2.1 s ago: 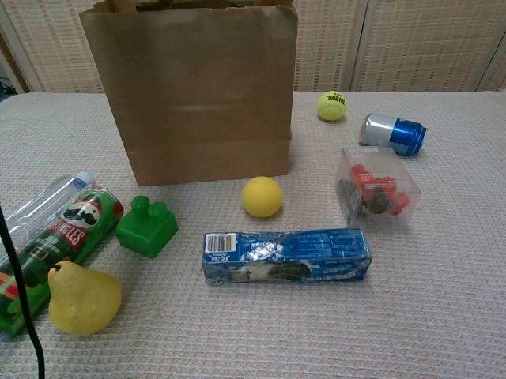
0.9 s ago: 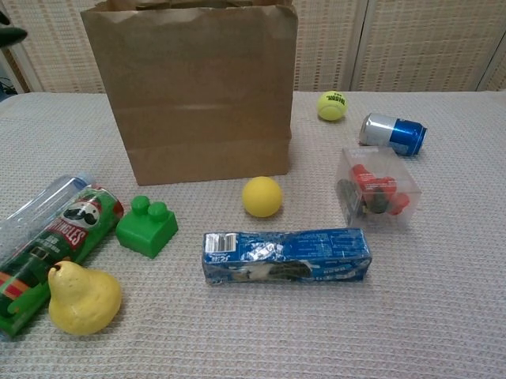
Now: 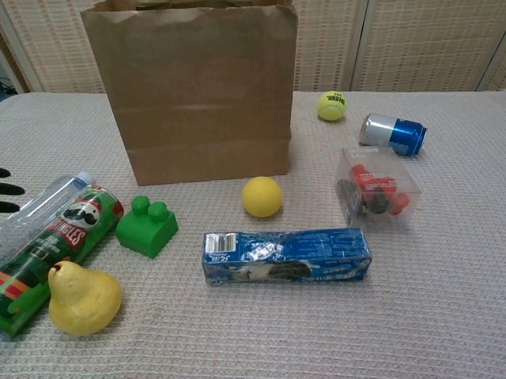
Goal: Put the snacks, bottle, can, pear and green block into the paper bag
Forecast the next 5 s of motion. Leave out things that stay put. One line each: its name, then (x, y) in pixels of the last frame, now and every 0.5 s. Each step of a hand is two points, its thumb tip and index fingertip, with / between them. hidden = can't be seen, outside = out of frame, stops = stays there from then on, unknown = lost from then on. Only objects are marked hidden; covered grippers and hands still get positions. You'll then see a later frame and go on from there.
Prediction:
clear plastic bottle: (35, 218) (33, 218) (33, 217) (33, 218) (31, 220) (32, 220) (35, 218) (27, 211) (9, 156) hidden hidden
five-fingered robot hand: (0, 245)/(19, 208) (7, 256)/(76, 230) (0, 225)/(68, 198) (0, 221)/(50, 193) (0, 234)/(49, 206) (0, 253)/(37, 229) (0, 267)/(36, 251) (0, 254)/(34, 241) (0, 201)/(13, 193) outside outside

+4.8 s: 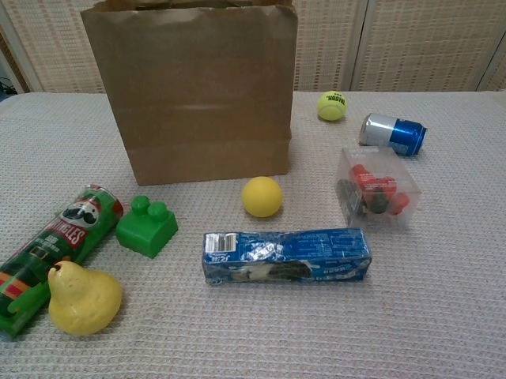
clear plastic bottle: hidden hidden (209, 6) (225, 6) hidden hidden hidden hidden hidden hidden hidden
green Pringles can: (51, 258) (51, 258) (51, 258) (51, 258) (51, 258) (51, 258) (52, 259) (56, 262) (56, 263) (52, 266) (44, 268)
five-fingered robot hand: outside outside (202, 7)/(229, 0) outside outside (0, 74)/(23, 38) (6, 225)/(44, 198) (31, 268)/(104, 257) (47, 253)/(122, 237) (54, 254)/(99, 239) (40, 237)/(89, 234)

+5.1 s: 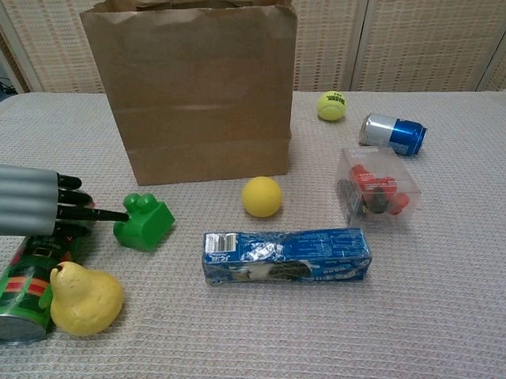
green Pringles can: (42, 268) (28, 265) (37, 261) (37, 261) (36, 264) (19, 281) (21, 270) (36, 158) (20, 79) (7, 23) hidden
yellow pear: (85, 299) (97, 288) (104, 287) (104, 287) (108, 284) (108, 285) (108, 285) (113, 280) stops
five-fingered robot hand: (36, 233)/(87, 232) (24, 172)/(56, 172) (17, 170)/(49, 165) (0, 201)/(75, 198) (0, 217)/(56, 212) (0, 235)/(60, 233) (0, 223)/(61, 221) (0, 129)/(34, 110) outside outside outside

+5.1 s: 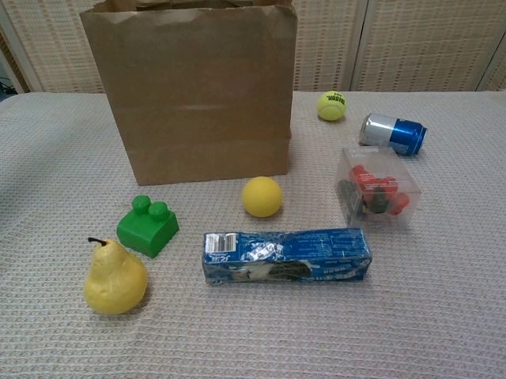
yellow pear: (115, 279) (115, 279) (115, 279) (115, 279) (115, 279) (115, 279) (115, 279) (116, 278) (115, 273) (86, 227) (2, 54)
five-fingered robot hand: outside outside (81, 4)/(119, 0) (51, 1)/(95, 0) (11, 49)/(33, 5) (2, 185)/(35, 121) (22, 289)/(113, 220) (49, 308)/(137, 247) (83, 301)/(147, 262) (64, 251)/(111, 213) (0, 79)/(4, 25)

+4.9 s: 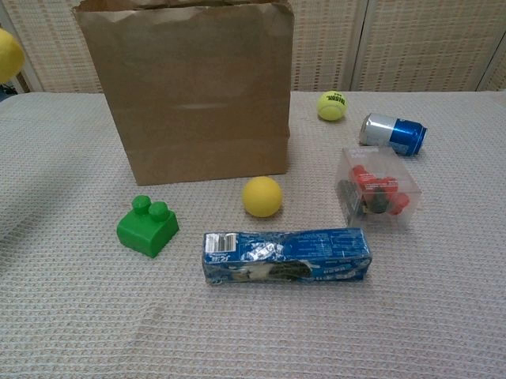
yellow pear: (2, 54) hidden (157, 2) hidden hidden hidden hidden hidden hidden hidden hidden
green toy block: (148, 227) (148, 227) (148, 227) (148, 227) (148, 227) (148, 227) (148, 227) (148, 227) (137, 225) (59, 158) hidden
five-fingered robot hand: (0, 79)/(4, 25) outside (153, 8)/(192, 0) (116, 2)/(166, 0) (38, 65)/(92, 52) (27, 181)/(81, 144) (93, 230)/(152, 182) (138, 252)/(197, 204) (126, 247)/(168, 216) (57, 184)/(92, 143) outside

